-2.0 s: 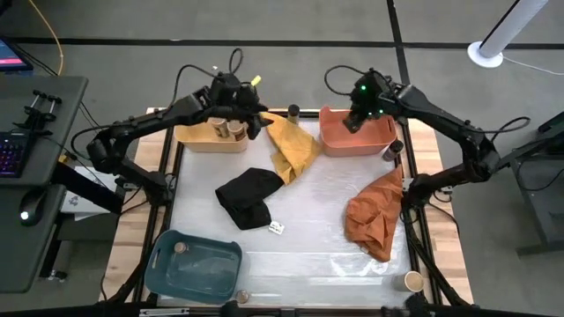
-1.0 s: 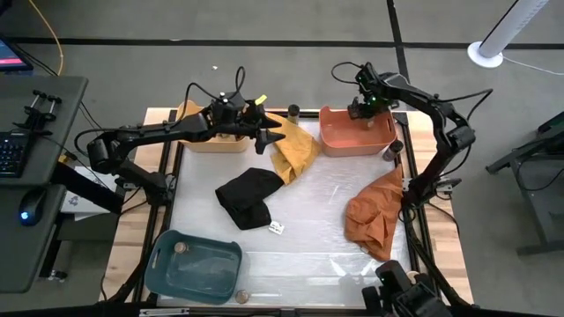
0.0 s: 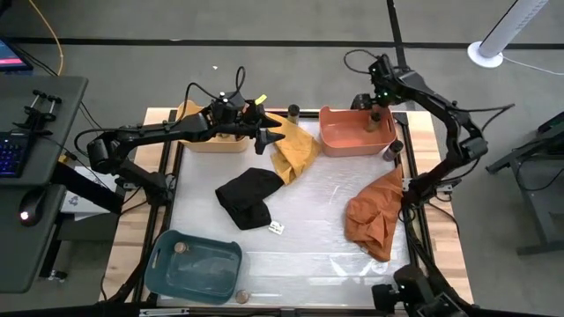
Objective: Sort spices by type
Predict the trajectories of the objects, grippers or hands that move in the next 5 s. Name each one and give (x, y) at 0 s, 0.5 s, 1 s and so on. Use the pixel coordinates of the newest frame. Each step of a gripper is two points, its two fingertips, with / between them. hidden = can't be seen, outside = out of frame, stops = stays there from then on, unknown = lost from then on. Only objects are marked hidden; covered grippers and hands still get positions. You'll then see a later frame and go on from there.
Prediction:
black-capped olive spice bottle: (293, 115) (293, 115) (293, 115) (293, 115) hidden hidden hidden hidden (359, 123) stops
robot's left gripper: (281, 125)/(285, 136) (283, 125)/(286, 134) (282, 115)/(283, 124) (282, 115)/(283, 124) (282, 116)/(283, 125) (279, 115)/(282, 124) (279, 111)/(282, 120) (279, 108)/(282, 116) stops
robot's right gripper: (367, 105)/(383, 102) (305, 97)/(317, 96) (287, 100)/(299, 95) (284, 114)/(295, 107) (287, 115)/(295, 110) (319, 86)/(328, 80) (355, 109)/(365, 108) (353, 115)/(363, 114) (353, 112)/(367, 112) (359, 104)/(374, 103) (399, 113)/(414, 117)

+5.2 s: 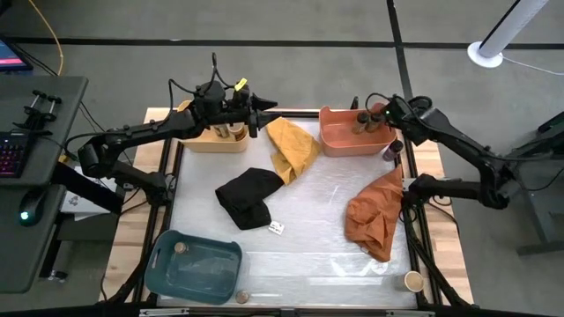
black-capped pink spice bottle: (393, 151) (393, 151) (393, 151) (389, 154) (384, 161) (377, 170) (371, 174) stops
robot's right gripper: (410, 121)/(420, 124) (409, 138)/(410, 138) (405, 140)/(405, 140) (397, 143)/(397, 143) (390, 151)/(390, 151) (381, 159)/(381, 159) (365, 163)/(365, 163) (360, 150)/(360, 150) (368, 170)/(380, 163) (365, 175)/(381, 166) (364, 179)/(379, 169)

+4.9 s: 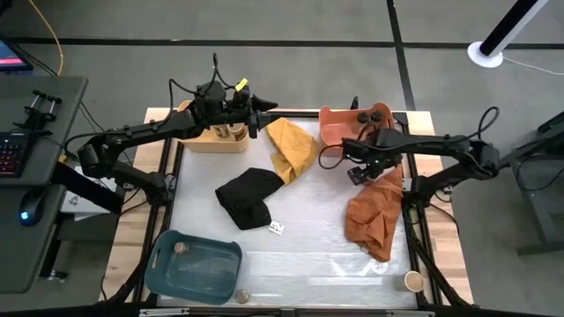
black-capped pink spice bottle: (369, 174) (365, 172) (344, 126) (343, 120) (346, 122) stops
large spice jar with tan lid: (408, 282) (408, 282) (408, 282) (408, 282) (408, 282) (408, 282) (408, 282) (408, 282) (408, 282) (404, 282) (394, 283)
robot's left gripper: (278, 106)/(281, 115) (278, 106)/(281, 115) (278, 106)/(281, 115) (278, 106)/(281, 115) (278, 106)/(281, 115) (278, 106)/(281, 115) (278, 107)/(281, 115) (276, 113)/(280, 121) (277, 117)/(282, 122) (285, 137)/(289, 144) (285, 149)/(287, 158)
robot's right gripper: (363, 178)/(380, 168) (366, 177)/(375, 171) (347, 128)/(357, 123) (341, 123)/(350, 118) (343, 123)/(355, 117) (343, 120)/(357, 113) (349, 156)/(360, 146) (402, 239)/(405, 236) (420, 273)/(421, 273) (419, 284)/(419, 284) (404, 288)/(404, 288)

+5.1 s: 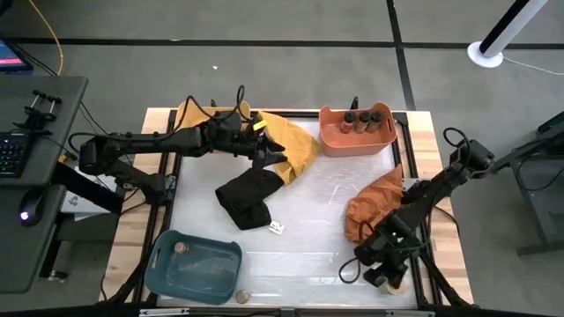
large spice jar with tan lid: (392, 284) (346, 266) (311, 221) (300, 181) (300, 181) (300, 181) (300, 182) (300, 186) (300, 190) stops
robot's left gripper: (285, 149)/(287, 158) (285, 149)/(287, 158) (287, 144)/(289, 152) (286, 140)/(286, 147) (253, 125)/(251, 136) (284, 153)/(286, 164) (299, 162)/(299, 180) (302, 166)/(302, 184) (305, 168)/(305, 186) (304, 172)/(304, 190) (287, 179)/(284, 197)
robot's right gripper: (396, 288)/(396, 288) (347, 268)/(347, 268) (312, 221)/(312, 221) (292, 173)/(292, 173) (284, 151)/(284, 150) (338, 136)/(346, 126) (347, 146)/(358, 136) (349, 152)/(359, 142) (348, 152)/(358, 142) (347, 152)/(357, 142) (324, 188)/(333, 179)

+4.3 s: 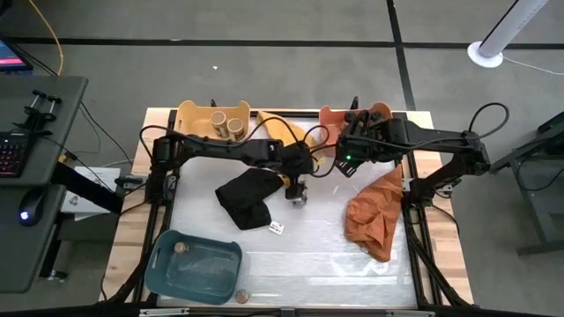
large spice jar with tan lid: (300, 193) (300, 194) (301, 195) (301, 194) (301, 194) (301, 194) (301, 193) (301, 189) (297, 183) (291, 178) (281, 179)
robot's left gripper: (305, 168)/(306, 186) (293, 178)/(291, 197) (279, 171)/(279, 189) (277, 167)/(278, 185) (276, 167)/(278, 186) (269, 163)/(271, 181) (266, 154)/(268, 173) (263, 151)/(266, 170) (265, 150)/(269, 169) (265, 158)/(263, 177) (272, 164)/(269, 184)
robot's right gripper: (347, 152)/(358, 142) (339, 161)/(349, 151) (300, 192)/(310, 189) (300, 191)/(312, 186) (296, 192)/(307, 186) (298, 192)/(313, 185) (289, 195)/(307, 188) (295, 198)/(313, 192) (297, 202)/(313, 194) (297, 195)/(306, 182) (284, 195)/(290, 179)

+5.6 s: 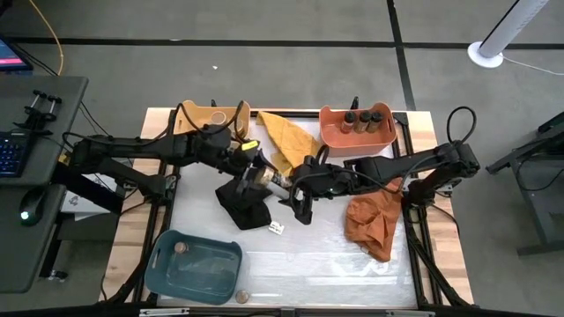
large spice jar with tan lid: (275, 180) (267, 170) (230, 129) (216, 124) (222, 130) stops
robot's left gripper: (278, 172)/(272, 192) (276, 173)/(273, 187) (217, 117)/(226, 127) (210, 122)/(220, 129) (219, 126)/(229, 133) (214, 121)/(231, 132) (222, 123)/(234, 136) (249, 182)/(248, 206) (249, 209)/(243, 235) (234, 220)/(234, 248) (224, 225)/(223, 255)
robot's right gripper: (279, 201)/(283, 183) (280, 203)/(283, 181) (288, 186)/(298, 164) (287, 182)/(298, 161) (285, 178)/(297, 157) (285, 177)/(297, 157) (285, 176)/(297, 155) (303, 187)/(316, 167) (300, 216)/(308, 196) (282, 259)/(278, 238) (255, 293)/(256, 270)

